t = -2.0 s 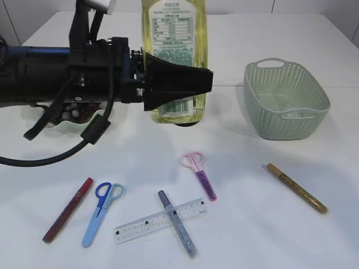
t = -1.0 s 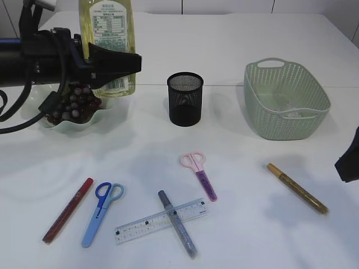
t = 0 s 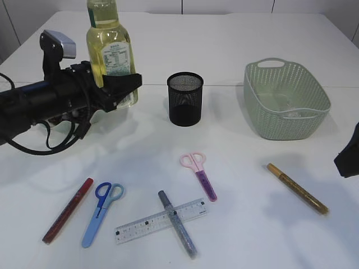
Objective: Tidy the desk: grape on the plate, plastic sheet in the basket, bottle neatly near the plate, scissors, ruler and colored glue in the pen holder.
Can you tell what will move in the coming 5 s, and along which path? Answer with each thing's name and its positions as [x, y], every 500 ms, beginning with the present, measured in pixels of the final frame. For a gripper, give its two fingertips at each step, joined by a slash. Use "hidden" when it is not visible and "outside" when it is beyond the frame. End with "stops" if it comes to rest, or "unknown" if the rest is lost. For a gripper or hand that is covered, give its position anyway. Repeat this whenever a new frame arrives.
yellow bottle with white cap: [112, 54] [113, 75] [115, 97] [116, 109] [127, 113] [127, 109] [126, 109] stops
robot's left gripper: [128, 71]/[141, 79] [125, 99]/[138, 106] [126, 118]/[139, 126] [125, 121]/[138, 128] [135, 125]/[147, 134] [136, 121]/[148, 129] [133, 123]/[146, 130] [132, 122]/[145, 130] [131, 120]/[147, 130] [131, 112]/[148, 123] [130, 97]/[148, 109]
robot's right gripper: [342, 170]/outside [340, 165]/outside [340, 165]/outside [339, 165]/outside [338, 163]/outside [338, 162]/outside [338, 162]/outside [338, 162]/outside [338, 161]/outside [336, 162]/outside [333, 166]/outside

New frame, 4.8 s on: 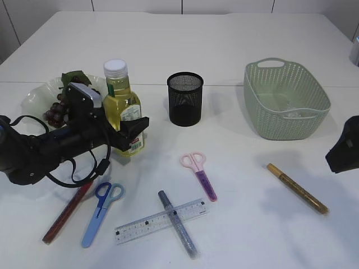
robot's left gripper: [131, 110]/[148, 121] [127, 77]/[146, 89] [105, 11]/[126, 21] [63, 11]/[85, 16] [3, 64]/[29, 63] outside/[9, 169] outside/[5, 177] outside/[9, 176] stops
robot's right gripper: [333, 166]/outside [333, 166]/outside [332, 163]/outside [331, 163]/outside [332, 168]/outside [332, 170]/outside [310, 156]/[347, 154] [249, 116]/[280, 114] [200, 131]/[226, 127] [197, 158]/[220, 152] [192, 170]/[214, 162]

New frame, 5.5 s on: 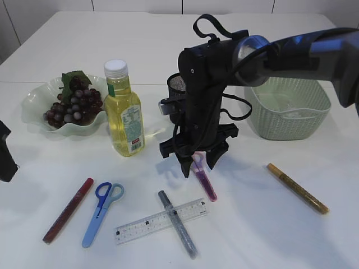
pink scissors: [199, 174] [199, 174] [199, 174] [199, 174] [199, 174] [196, 176] [200, 171] [201, 127] [185, 70] [184, 65] [183, 60]
robot's left gripper: outside/[10, 176] outside/[13, 170] outside/[14, 169] outside/[14, 169] outside/[14, 169] outside/[14, 169] outside/[14, 169] outside/[15, 169] outside/[14, 170] stops
robot's right gripper: [185, 173]/[207, 166] [183, 170]/[205, 163] [184, 173]/[206, 166] [184, 173]/[205, 166] [187, 175]/[205, 169] [191, 175]/[201, 171] [194, 171]/[204, 168] [196, 125]/[205, 127] [183, 57]/[190, 61] [187, 24]/[194, 24] [182, 42]/[188, 40]

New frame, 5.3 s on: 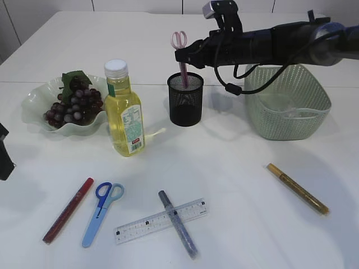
pink scissors: [182, 57] [188, 92] stops
robot's left gripper: outside/[7, 174] outside/[6, 174] outside/[10, 169] outside/[19, 151] outside/[21, 152] [42, 173]/[66, 180] [86, 185]/[110, 187] [94, 196]/[117, 199] [96, 200]/[118, 203] [92, 203]/[114, 206] [95, 199]/[117, 202]
robot's right gripper: [178, 57]/[184, 55] [172, 64]/[183, 59] [199, 41]/[214, 40] [249, 45]/[270, 45] [293, 134]/[317, 127] [312, 154]/[336, 145] [311, 150]/[333, 143] stops

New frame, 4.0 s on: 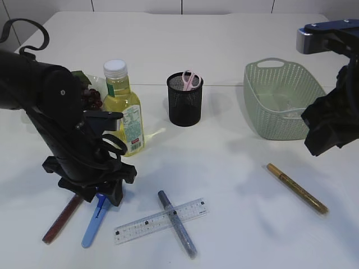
blue scissors: [102, 212] [102, 212] [102, 212] [102, 212] [102, 212] [102, 212] [103, 213] [103, 214] [102, 210] [99, 188] [97, 167]
robot's left gripper: [96, 200]/[118, 203] [92, 203]/[114, 206] [95, 200]/[118, 202] [94, 213]/[116, 216] [94, 214]/[116, 217] [94, 214]/[115, 217] [101, 214]/[109, 216] [99, 216]/[108, 217] [99, 211]/[108, 213] [99, 201]/[108, 203] [98, 171]/[107, 172]

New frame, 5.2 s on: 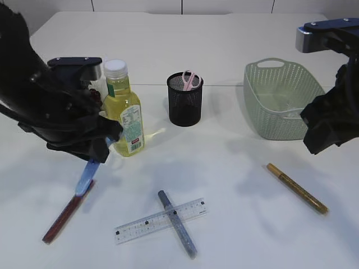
blue scissors: [96, 159] [111, 134] [126, 110] [138, 91] [138, 91] [138, 91] [137, 92] [137, 94] [136, 94] [147, 89] [165, 80]
robot's left gripper: [96, 159]/[105, 160] [104, 122]/[114, 122] [128, 109]/[137, 108] [137, 95]/[145, 94] [137, 95]/[145, 94] [137, 95]/[145, 94] [136, 98]/[145, 97] [136, 98]/[145, 98] [136, 97]/[145, 96] [123, 97]/[155, 95] [107, 100]/[133, 102]
robot's right gripper: [310, 148]/[331, 141] [299, 145]/[321, 139] [236, 107]/[256, 109] [184, 33]/[201, 47] [155, 35]/[172, 50] [144, 45]/[161, 60] [125, 52]/[144, 66] [129, 56]/[141, 65] [135, 60]/[138, 62] [135, 60]/[137, 62] [170, 49]/[172, 51]

